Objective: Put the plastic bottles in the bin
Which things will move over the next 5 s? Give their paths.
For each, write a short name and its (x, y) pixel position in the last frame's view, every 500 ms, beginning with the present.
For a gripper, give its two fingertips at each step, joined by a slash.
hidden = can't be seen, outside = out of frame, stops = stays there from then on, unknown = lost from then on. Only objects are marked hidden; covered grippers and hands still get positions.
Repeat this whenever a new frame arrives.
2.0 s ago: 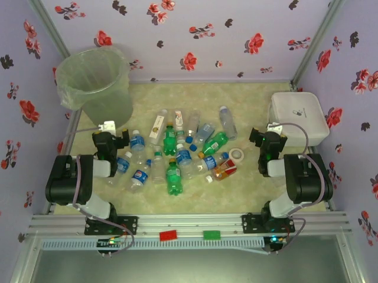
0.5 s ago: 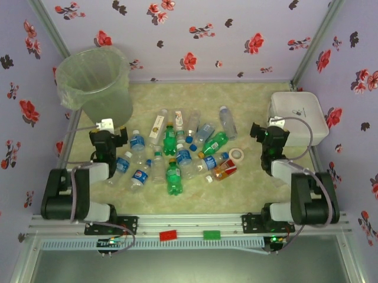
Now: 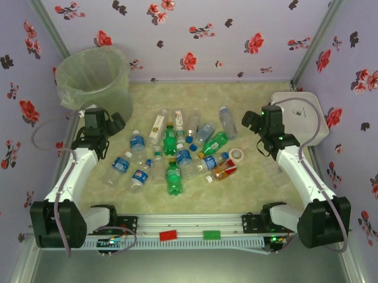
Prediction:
red-labelled amber bottle: (223, 171) (223, 171) (223, 172) (222, 172) (220, 160) (211, 145) (202, 130) (190, 112) (163, 86) (127, 60) (94, 61)
robot's left gripper: (98, 130)/(117, 119) (133, 138)/(148, 126) (161, 132)/(179, 124) (162, 132)/(180, 125) (162, 126)/(179, 119) (177, 122)/(191, 122) (185, 122)/(199, 124) (190, 124)/(197, 126) (177, 113)/(186, 114) (119, 65)/(129, 61) (90, 71)/(101, 66)
robot's right gripper: (250, 117)/(268, 126) (233, 151)/(246, 165) (225, 158)/(235, 172) (226, 164)/(234, 175) (225, 146)/(234, 154) (202, 108)/(211, 114) (194, 108)/(203, 113) (193, 108)/(202, 114) (205, 91)/(220, 102) (215, 108)/(233, 117) (216, 110)/(235, 118)

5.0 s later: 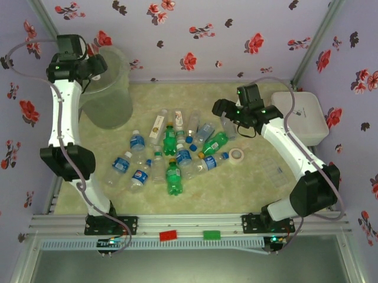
red-labelled amber bottle: (93, 60) (97, 72) hidden hidden hidden hidden hidden hidden hidden hidden hidden
unlabelled bluish bottle: (228, 123) (228, 123) (228, 123) (228, 123) (228, 123) (228, 123) (230, 122) (224, 102) (207, 107) (202, 102) (200, 101)
robot's left gripper: (90, 69)/(101, 64) (90, 82)/(107, 75) (89, 74)/(109, 66) (138, 109)/(154, 100) (167, 117)/(184, 109) (168, 117)/(185, 109) (168, 117)/(185, 109) (178, 115)/(194, 110) (196, 115)/(212, 116) (197, 118)/(212, 119) (198, 118)/(207, 119)
robot's right gripper: (217, 110)/(235, 118) (212, 112)/(230, 119) (209, 116)/(227, 121) (213, 120)/(230, 119) (223, 119)/(238, 119) (222, 123)/(235, 123) (225, 122)/(233, 122) (219, 98)/(227, 101) (203, 104)/(209, 109) (198, 100)/(203, 105) (196, 100)/(202, 105)

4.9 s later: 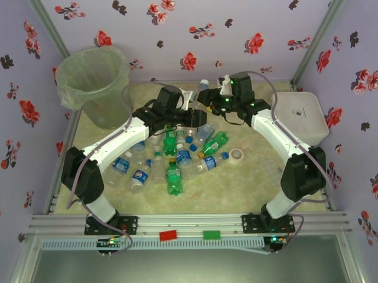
unlabelled bluish bottle: (200, 101) (197, 98) (143, 57) hidden hidden hidden hidden hidden hidden hidden hidden
robot's left gripper: (199, 118)/(207, 119) (196, 115)/(204, 115) (150, 75)/(159, 75) (87, 60)/(98, 57) (82, 83)/(95, 78) (76, 79)/(98, 71) (94, 110)/(117, 103) (107, 164)/(125, 151) (110, 170)/(128, 157) (114, 179)/(130, 166) (117, 175)/(127, 166)
robot's right gripper: (196, 100)/(201, 105) (198, 93)/(212, 104) (209, 99)/(224, 109) (210, 105)/(225, 115) (211, 108)/(229, 117) (209, 109)/(228, 115) (212, 108)/(231, 114) (207, 116)/(226, 119) (207, 114)/(226, 117) (212, 114)/(229, 117) (208, 116)/(226, 118)

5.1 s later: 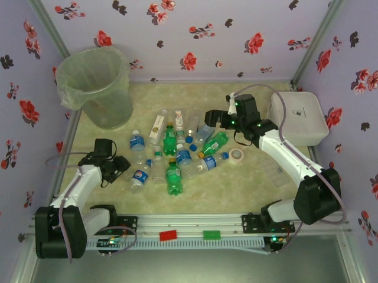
blue-labelled water bottle: (115, 166) (100, 125) (89, 79) (87, 53) (90, 61) (93, 71) (97, 81) (98, 87) (98, 88) (99, 85) (99, 84)
robot's left gripper: (117, 174)/(126, 166) (103, 143)/(112, 135) (91, 89)/(102, 83) (82, 54)/(93, 48) (88, 71)/(98, 65) (81, 77)/(99, 66) (78, 77)/(99, 66) (113, 129)/(132, 120) (125, 153)/(145, 146) (131, 156)/(147, 151) (134, 155)/(145, 151)
robot's right gripper: (208, 117)/(226, 118) (205, 120)/(223, 121) (196, 126)/(213, 127) (195, 128)/(213, 129) (197, 129)/(215, 130) (200, 128)/(219, 128) (202, 125)/(221, 127) (200, 124)/(218, 128) (199, 130)/(216, 136) stops

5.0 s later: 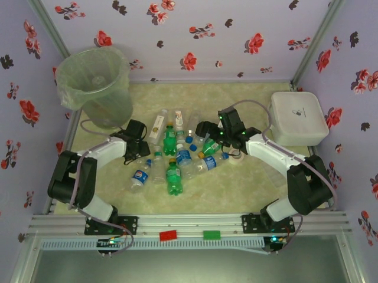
blue-labelled water bottle: (139, 147) (129, 124) (110, 62) (80, 51) (87, 65) hidden hidden hidden hidden hidden hidden
robot's left gripper: (134, 155)/(145, 151) (126, 135)/(138, 132) (106, 75)/(121, 73) (76, 63)/(89, 59) (82, 79)/(98, 73) (79, 75)/(101, 67) (119, 127)/(142, 124) (125, 169)/(147, 165) (126, 179)/(146, 175) (131, 178)/(149, 175) (132, 181)/(146, 179)
robot's right gripper: (199, 131)/(216, 137) (192, 128)/(208, 134) (188, 128)/(203, 133) (187, 128)/(203, 131) (188, 128)/(204, 132) (195, 130)/(213, 134) (199, 132)/(217, 138) (201, 140)/(219, 146) (201, 141)/(219, 147) stops

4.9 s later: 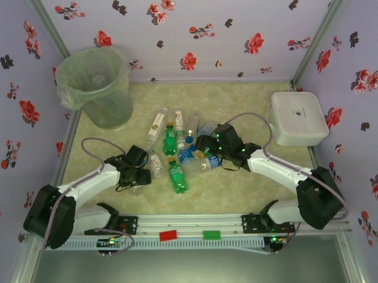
blue-capped Pepsi bottle: (138, 177) (135, 175) (120, 136) (105, 98) (95, 70) hidden hidden hidden hidden hidden hidden
robot's left gripper: (132, 181)/(146, 179) (132, 177)/(142, 175) (132, 115)/(143, 114) (100, 62)/(112, 60) (89, 72)/(100, 70) (85, 78)/(107, 74) (109, 85)/(134, 84) (150, 130)/(170, 131) (166, 145)/(185, 146) (170, 147)/(188, 148) (170, 146)/(189, 148)
robot's right gripper: (199, 143)/(217, 148) (198, 145)/(216, 151) (197, 142)/(215, 146) (201, 141)/(220, 145) (203, 143)/(222, 146) (205, 143)/(225, 146) (210, 146)/(229, 154) (212, 156)/(229, 168) (213, 154)/(228, 167) (216, 154)/(227, 165) (217, 156)/(224, 163)

